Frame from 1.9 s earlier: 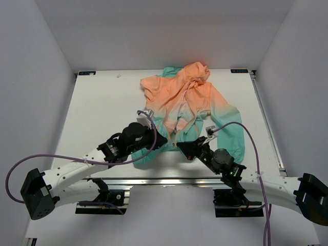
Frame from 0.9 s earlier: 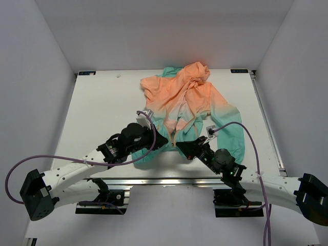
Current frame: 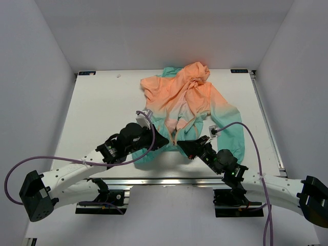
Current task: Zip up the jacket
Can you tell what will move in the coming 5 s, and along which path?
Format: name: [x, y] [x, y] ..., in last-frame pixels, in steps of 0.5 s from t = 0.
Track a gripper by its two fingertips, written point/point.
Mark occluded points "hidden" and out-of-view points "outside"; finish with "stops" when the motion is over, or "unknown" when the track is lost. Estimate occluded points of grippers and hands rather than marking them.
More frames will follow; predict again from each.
robot's left gripper: [168, 140]/[168, 140] [168, 140]/[168, 140] [168, 140]/[168, 140] [168, 140]/[168, 140] [168, 141]/[168, 141] [168, 140]/[168, 140] [169, 142]/[169, 142] [170, 144]/[170, 144] [169, 148]/[169, 148] [168, 153]/[168, 153] [167, 157]/[167, 157]
robot's right gripper: [178, 141]/[178, 141] [178, 142]/[178, 142] [178, 142]/[178, 142] [178, 142]/[178, 142] [178, 142]/[178, 142] [178, 142]/[178, 142] [177, 142]/[177, 142] [178, 141]/[178, 141] [176, 140]/[176, 140] [174, 144]/[174, 144] [169, 151]/[173, 149]

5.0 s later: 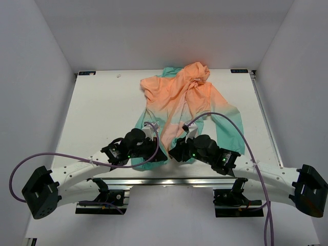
robot's right gripper: [169, 152]/[173, 149] [169, 152]/[180, 141] [168, 168]/[176, 153] [170, 165]/[174, 157] [171, 160]/[171, 160] [169, 166]/[174, 157] [171, 170]/[177, 158] [167, 167]/[173, 157] [169, 162]/[171, 157] [169, 160]/[169, 159] [169, 158]/[169, 158]

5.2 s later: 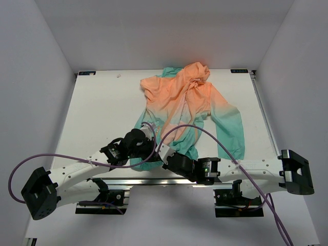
robot's left gripper: [165, 158]/[165, 158] [165, 158]/[165, 158] [165, 158]/[165, 158] [165, 152]/[165, 152] [157, 155]/[163, 156] [157, 149]/[169, 157] [157, 140]/[170, 151] [156, 140]/[170, 151] [162, 143]/[172, 149] [166, 146]/[166, 146] [162, 151]/[162, 151]
robot's right gripper: [169, 158]/[169, 158] [170, 158]/[170, 158] [170, 155]/[170, 155] [170, 146]/[170, 146] [166, 154]/[166, 154] [170, 147]/[170, 147] [169, 145]/[169, 145] [170, 144]/[170, 144] [168, 142]/[168, 142] [168, 141]/[168, 141] [165, 143]/[165, 143]

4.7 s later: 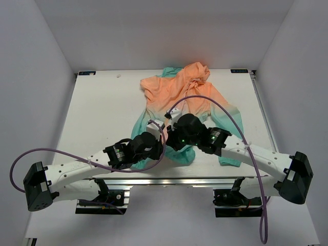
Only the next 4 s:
orange and teal jacket: [183, 119] [183, 119] [183, 119] [183, 119] [183, 119] [183, 120] [180, 123] [176, 128] [175, 130]
robot's left gripper: [164, 149]/[164, 149] [162, 150]/[162, 151] [158, 149]/[168, 152] [167, 149]/[167, 149] [162, 149]/[162, 149] [159, 155]/[159, 155] [146, 171]/[146, 171] [128, 181]/[145, 179] [126, 135]/[143, 130]
robot's right gripper: [167, 142]/[167, 142] [165, 143]/[165, 143] [170, 146]/[170, 146] [171, 145]/[171, 145] [171, 136]/[171, 136] [185, 122]/[185, 122] [201, 71]/[201, 71] [216, 62]/[216, 62] [207, 74]/[222, 75]

